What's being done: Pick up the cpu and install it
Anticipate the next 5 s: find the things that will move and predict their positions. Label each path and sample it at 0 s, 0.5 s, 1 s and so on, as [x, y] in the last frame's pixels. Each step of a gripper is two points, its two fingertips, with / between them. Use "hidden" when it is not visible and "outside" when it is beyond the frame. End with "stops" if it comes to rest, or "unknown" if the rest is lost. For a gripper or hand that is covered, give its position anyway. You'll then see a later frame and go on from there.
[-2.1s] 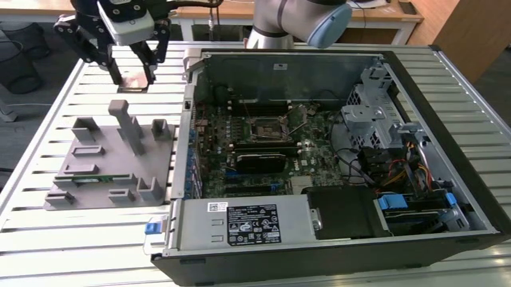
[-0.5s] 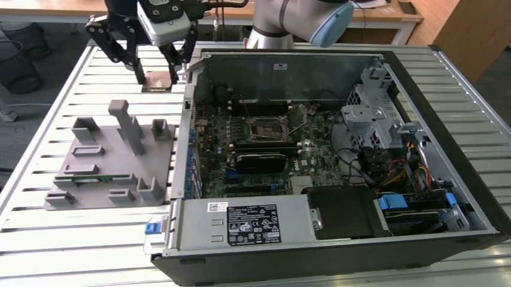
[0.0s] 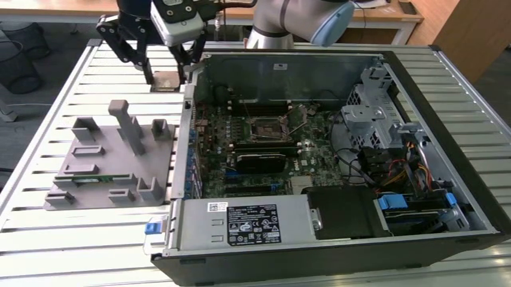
square silver CPU chip: [166, 81] [172, 81] [178, 81] [184, 81] [190, 82] [196, 82] [202, 82] [207, 83] [212, 82] [216, 81] [221, 80]
gripper: [183, 84]/[156, 84] [189, 84]/[162, 84] [194, 84]/[167, 84] [202, 84]/[175, 83] [205, 84]/[178, 84] [211, 84]/[185, 85] [217, 85]/[191, 86] [221, 86]/[195, 86] [227, 86]/[201, 86] [233, 85]/[207, 85] [237, 84]/[212, 83]

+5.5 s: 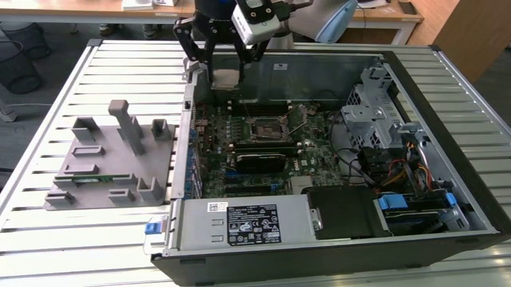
square silver CPU chip: [225, 79] [230, 77] [236, 76] [242, 75] [249, 75] [255, 75] [259, 75] stops
gripper: [239, 81]/[214, 81] [242, 80]/[218, 79] [248, 78]/[224, 78] [255, 77]/[230, 77] [260, 77]/[236, 77] [267, 77]/[243, 77] [272, 77]/[248, 77] stops

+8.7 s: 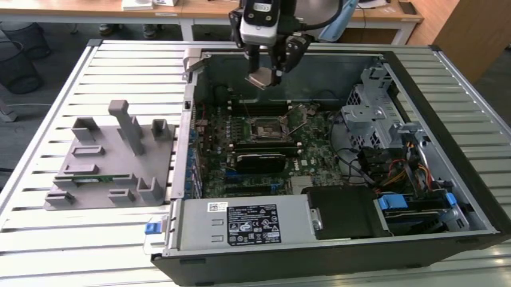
gripper: [274, 86]/[255, 75] [273, 87]/[256, 75] [273, 88]/[257, 75] [272, 89]/[258, 76] [272, 90]/[259, 76] [271, 91]/[260, 77] [271, 92]/[261, 78] [270, 93]/[262, 78] [270, 94]/[263, 79] stops

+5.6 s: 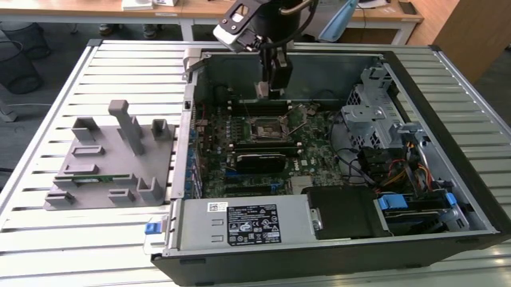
square silver CPU chip: [267, 89] [268, 91] [268, 93] [269, 94] [269, 96] [270, 98] [271, 100] [271, 102] stops
gripper: [272, 100]/[267, 85] [273, 102]/[268, 88] [273, 104]/[268, 89] [272, 106]/[268, 91] [274, 107]/[270, 93] [274, 109]/[270, 94] [275, 112]/[270, 97] [274, 113]/[270, 99] stops

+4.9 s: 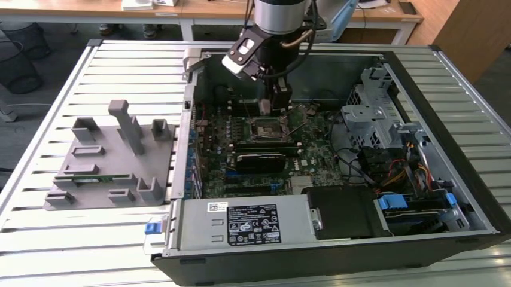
square silver CPU chip: [270, 106] [269, 107] [269, 108] [269, 109] [268, 109] [268, 110] [268, 111] [268, 112] [268, 113] stops
gripper: [274, 117]/[269, 103] [273, 118]/[269, 104] [273, 119]/[269, 105] [273, 120]/[269, 105] [273, 120]/[269, 106] [272, 120]/[269, 106] [272, 121]/[269, 107] [272, 123]/[268, 109] [272, 124]/[268, 110] stops

